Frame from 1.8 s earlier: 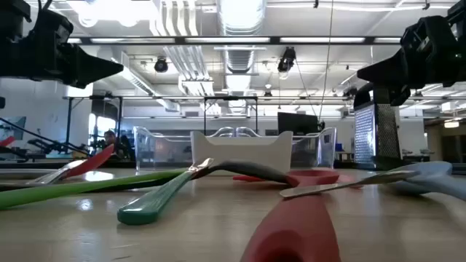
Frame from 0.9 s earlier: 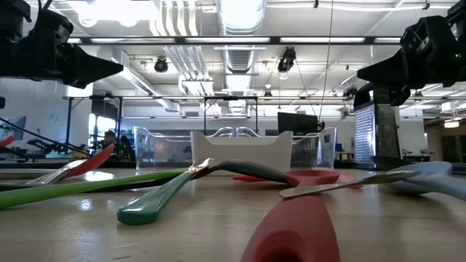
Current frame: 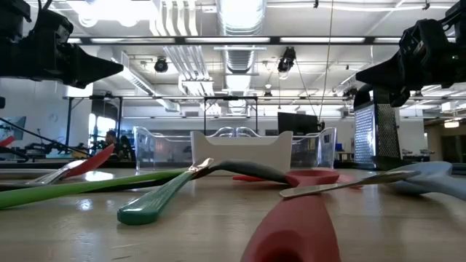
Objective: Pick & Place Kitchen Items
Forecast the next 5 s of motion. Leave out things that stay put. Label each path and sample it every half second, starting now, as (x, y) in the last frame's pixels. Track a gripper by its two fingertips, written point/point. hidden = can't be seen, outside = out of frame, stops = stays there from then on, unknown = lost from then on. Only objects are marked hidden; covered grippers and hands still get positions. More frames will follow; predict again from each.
silver table knife: hidden hidden hidden hidden hidden hidden hidden hidden hidden (437, 174) (389, 136)
black slotted spoon: (418, 166) (418, 166) (418, 166) (418, 166) (418, 166) (418, 166) (418, 166) (421, 166) (430, 167) (438, 167) (442, 167)
grey serving spoon: (432, 180) (432, 180) (432, 180) (432, 180) (432, 180) (432, 180) (432, 180) (430, 181) (421, 181) (414, 181) (414, 181)
silver spoon: (351, 183) (351, 183) (351, 183) (351, 183) (351, 183) (351, 183) (351, 183) (348, 184) (340, 185) (333, 186) (333, 186)
robot's right gripper: (356, 77)/(356, 77) (355, 75)/(355, 76) (368, 18)/(367, 19) (355, 34)/(355, 34) (392, 95)/(391, 95) (401, 103)/(386, 108) (425, 147)/(402, 149) (446, 171)/(420, 171) (444, 188)/(422, 187) (439, 182)/(435, 182) (417, 151)/(415, 151)

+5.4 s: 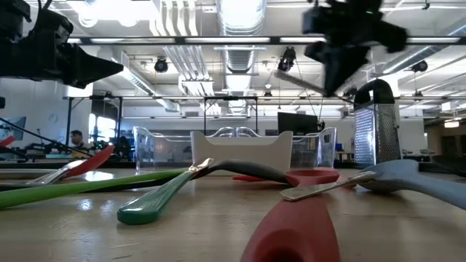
silver table knife: (320, 90) (266, 86) (262, 114) (262, 126) (253, 125) (244, 124) hidden hidden hidden hidden hidden
black slotted spoon: (446, 167) (456, 164) stops
robot's right gripper: (321, 94)/(320, 94) (261, 91)/(261, 91) (262, 121)/(262, 121) (256, 129)/(256, 128) (248, 131)/(248, 130) (239, 127)/(239, 126) (244, 145)/(244, 144) (246, 155)/(244, 153) (253, 141)/(246, 134) (264, 77)/(261, 73) (328, 18)/(326, 25)

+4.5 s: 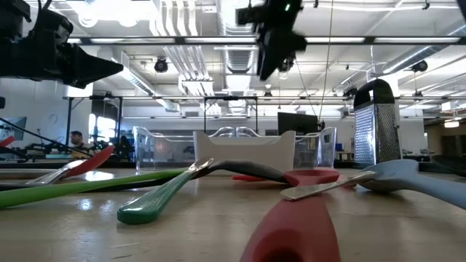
teal silicone spatula: hidden hidden hidden hidden hidden hidden hidden hidden (420, 55) (331, 64) (288, 69)
robot's right gripper: (264, 77)/(261, 73) (328, 18)/(326, 25) (424, 6)/(418, 14) outside outside outside outside outside (421, 66)/(420, 66) (308, 61)/(308, 61) (271, 65)/(271, 64)

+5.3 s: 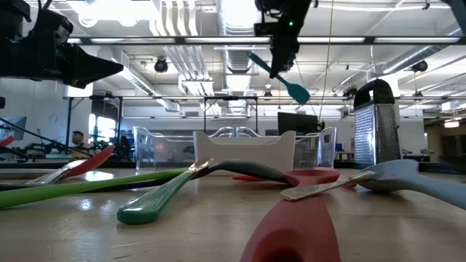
teal silicone spatula: (280, 79) (282, 109) (284, 136) (282, 146) (281, 151) (282, 161) (282, 167) stops
robot's right gripper: (271, 78)/(271, 78) (274, 112)/(274, 112) (276, 137)/(276, 137) (273, 148)/(273, 148) (273, 156)/(273, 156) (271, 156)/(272, 156) (271, 136)/(272, 137) (274, 90)/(275, 91) (289, 34)/(290, 37) (364, 10)/(364, 14) outside

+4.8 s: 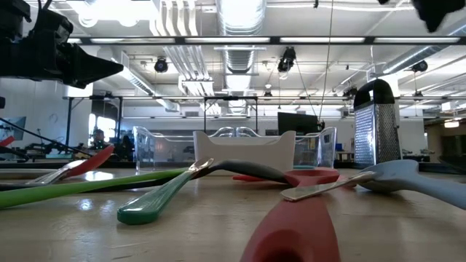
black slotted spoon: (459, 164) (459, 164) (459, 164) (459, 164) (460, 163) (460, 162) (458, 155) (443, 124) (428, 94) (386, 62) (306, 28)
robot's right gripper: (439, 27)/(440, 31) outside outside outside outside outside outside outside outside (341, 25)/(341, 26) outside

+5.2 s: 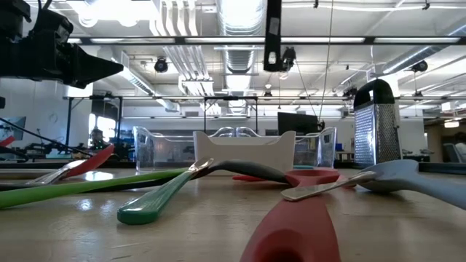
black slotted spoon: (274, 15) (247, 18) (241, 13) (230, 16) (215, 23) (209, 32) (200, 30) (195, 43) (191, 67) (195, 100) (194, 116)
robot's left gripper: (123, 78)/(122, 78) (123, 55)/(123, 54) (147, 41)/(144, 34) (200, 6)/outside (230, 10)/outside (230, 15)/(230, 13) (223, 11)/(223, 11) (207, 34)/(207, 34) (191, 74)/(192, 74) (195, 111)/(195, 112) (192, 124)/(193, 124)
robot's right gripper: outside outside outside outside outside outside outside outside/(284, 5) (290, 18)/(289, 19) (291, 13)/(290, 14) (294, 21)/(293, 22)

